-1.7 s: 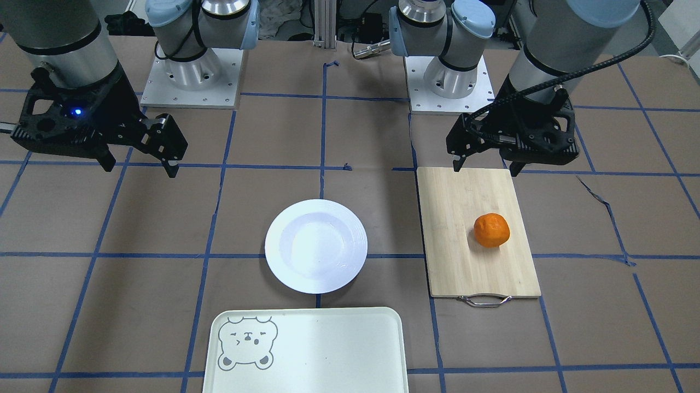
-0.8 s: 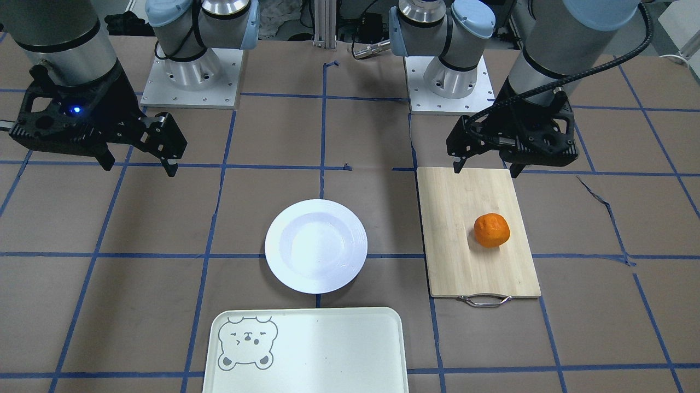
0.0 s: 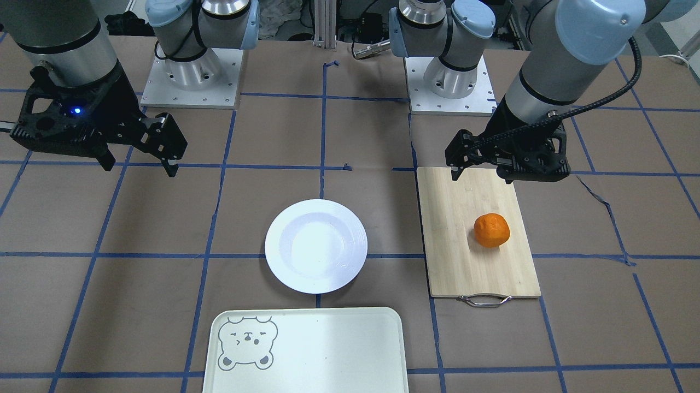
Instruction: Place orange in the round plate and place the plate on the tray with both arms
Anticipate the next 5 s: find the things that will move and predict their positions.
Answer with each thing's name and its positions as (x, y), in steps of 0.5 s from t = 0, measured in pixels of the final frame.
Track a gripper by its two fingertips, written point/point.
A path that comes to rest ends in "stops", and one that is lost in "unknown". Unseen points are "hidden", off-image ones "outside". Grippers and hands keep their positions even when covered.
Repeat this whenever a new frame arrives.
robot's left gripper: (504, 178)/(456, 176) (508, 179)/(460, 177) (510, 179)/(462, 177) (516, 178)/(468, 177) (527, 181)/(482, 182) (527, 194)/(485, 193) (523, 199)/(482, 198) (524, 217)/(485, 217) (518, 231)/(481, 231) (507, 231)/(480, 231) (510, 231)/(480, 233)

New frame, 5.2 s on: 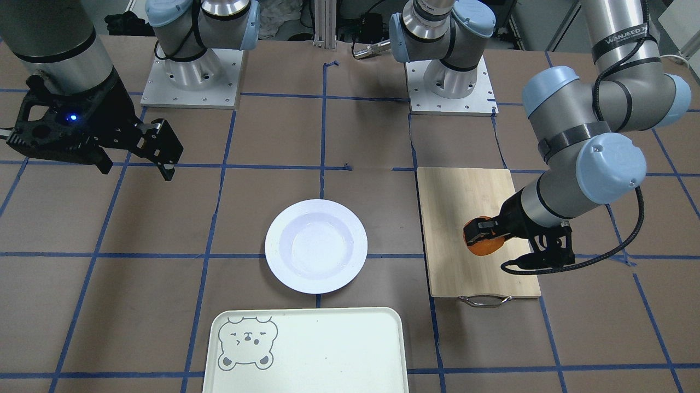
orange: (485, 237) (429, 255) (375, 272) (330, 256) (313, 250) stops
robot's left gripper: (499, 235)/(469, 239) (448, 248)/(418, 254) (388, 267)/(359, 274) (335, 255)/(305, 260) (332, 236)/(299, 241) (357, 239)/(315, 246) (459, 224)/(409, 227) (522, 192)/(470, 199) (523, 176)/(472, 183) (525, 173)/(474, 179) (530, 166)/(476, 169)
robot's right gripper: (168, 174)/(110, 168) (164, 175)/(107, 169) (157, 175)/(100, 168) (161, 178)/(106, 170) (162, 179)/(108, 172) (163, 182)/(111, 175) (192, 200)/(147, 197) (246, 221)/(212, 222) (275, 240)/(245, 239) (289, 234)/(259, 233) (296, 231)/(269, 231)

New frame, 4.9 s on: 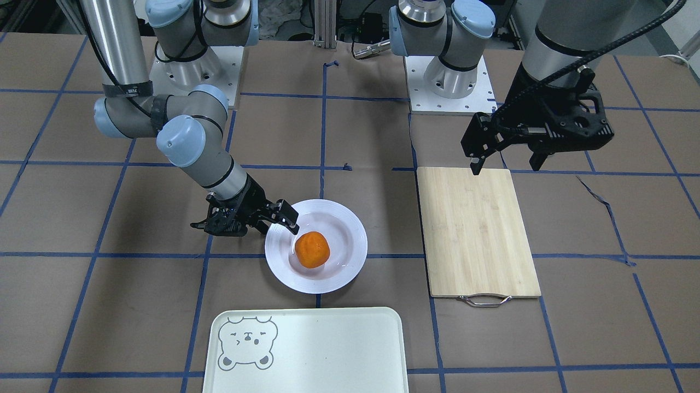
orange: (312, 250) (312, 250) (316, 247) (321, 244) (316, 266) (293, 332) (308, 359) (330, 366) (321, 368) (314, 369) (314, 369)
white round plate: (316, 246) (316, 246) (313, 250) (310, 255) (305, 277) (297, 333) (301, 356) (308, 362) stops
robot's right gripper: (295, 231)/(268, 231) (296, 233)/(271, 232) (294, 232)/(285, 232) (289, 237)/(287, 236) (277, 256)/(275, 256) (267, 323)/(265, 322) (274, 350)/(272, 348) (275, 359)/(260, 345) (208, 349)/(171, 329) (150, 243)/(93, 231) (150, 146)/(89, 136)

